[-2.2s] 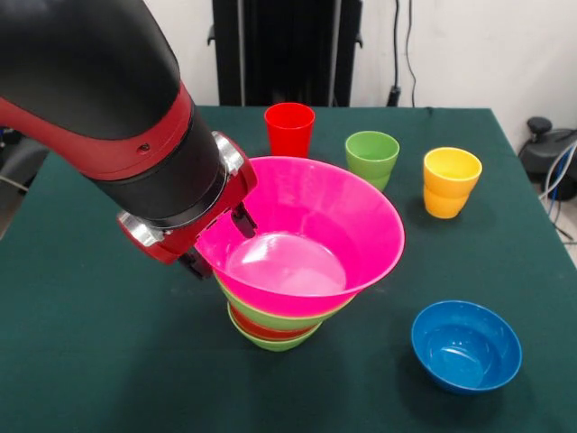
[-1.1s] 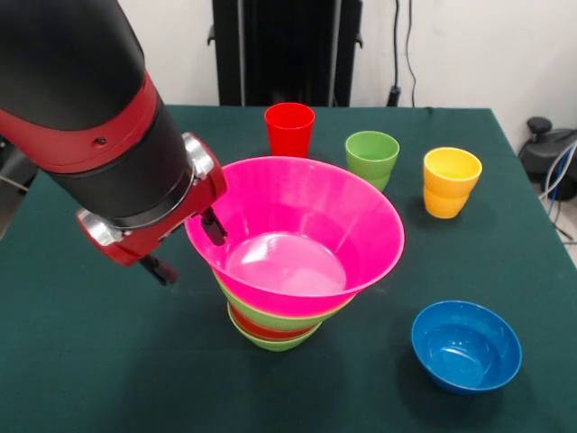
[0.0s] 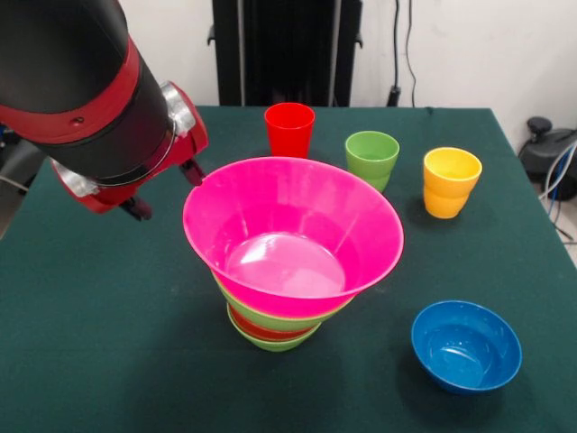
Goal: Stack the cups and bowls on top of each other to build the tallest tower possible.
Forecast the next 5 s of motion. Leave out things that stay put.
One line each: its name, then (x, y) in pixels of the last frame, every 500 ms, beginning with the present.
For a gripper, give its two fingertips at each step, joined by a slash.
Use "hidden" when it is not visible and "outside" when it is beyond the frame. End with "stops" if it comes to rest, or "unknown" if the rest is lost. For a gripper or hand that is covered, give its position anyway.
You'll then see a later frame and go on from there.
gripper: (197, 184)/(159, 209) (211, 157)/(174, 183) (219, 137)/(181, 163) (204, 126)/(165, 152) (184, 79)/(149, 111) outside outside outside outside outside outside

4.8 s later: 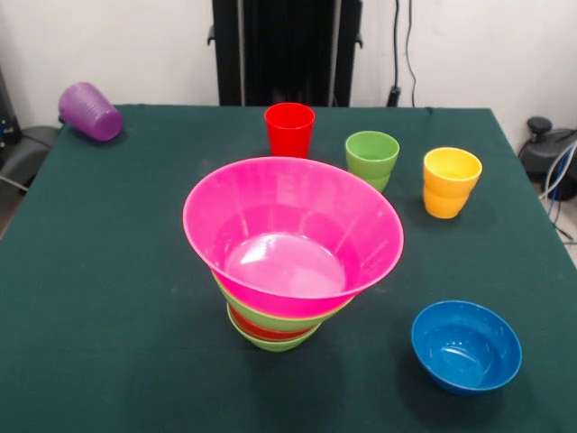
gripper: outside outside outside outside/(282, 2) (302, 9)/(284, 17) (297, 41)/(279, 48) (285, 65)/(267, 71) (266, 78)/(249, 84) (249, 83)/(232, 88) (246, 95)/(229, 99) (247, 95)/(230, 100)

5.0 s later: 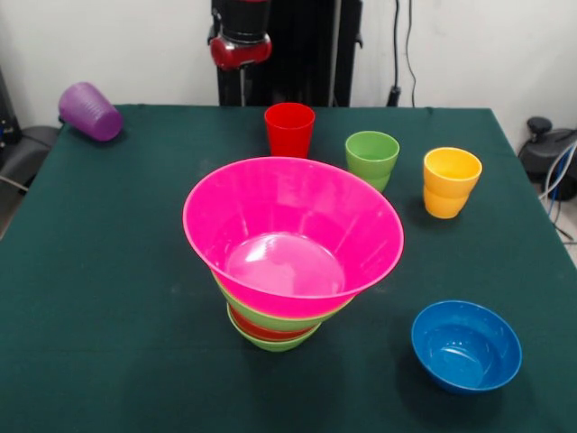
gripper: (247, 95)/(230, 100) (255, 87)/(238, 93) (267, 84)/(249, 90) (281, 81)/(262, 87) (298, 73)/(279, 80) (307, 63)/(288, 70) (316, 58)/(297, 66) (323, 50)/(304, 59) (326, 51)/(307, 60) (329, 53)/(310, 62) (329, 55)/(309, 64)

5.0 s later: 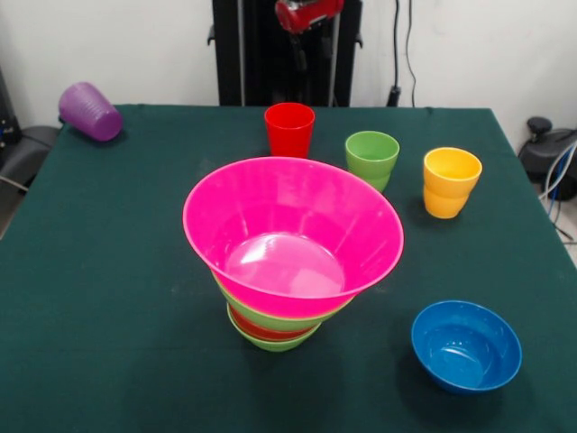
gripper: (329, 55)/(309, 64) (326, 62)/(307, 71) (322, 70)/(303, 79) (316, 73)/(298, 82) (311, 77)/(293, 85) (311, 80)/(294, 88) (310, 80)/(292, 89) (309, 81)/(291, 89) (310, 96)/(292, 104) stops

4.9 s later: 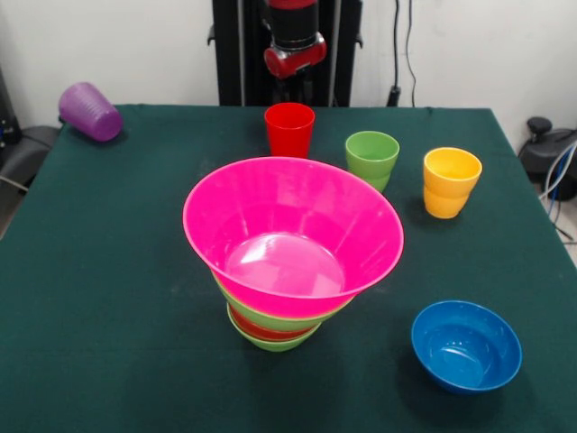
gripper: (309, 96)/(292, 104) (309, 99)/(291, 107) (305, 104)/(287, 112) (306, 107)/(287, 115) (307, 110)/(287, 118) (305, 111)/(286, 119) (303, 107)/(282, 114) (307, 99)/(286, 107) (312, 93)/(291, 100) (314, 88)/(292, 95) (311, 82)/(287, 88)

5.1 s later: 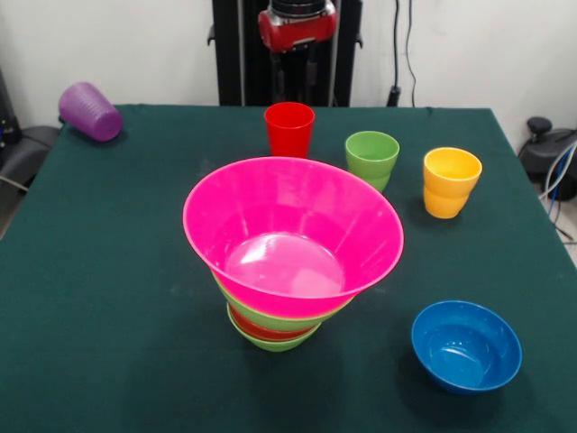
gripper: (312, 82)/(287, 88) (319, 76)/(294, 83) (327, 71)/(302, 78) (329, 76)/(302, 83) (330, 91)/(304, 98) (332, 106)/(306, 114) (334, 113)/(309, 121) (325, 112)/(300, 120) (317, 111)/(292, 119) (308, 105)/(286, 113) (314, 99)/(293, 106)

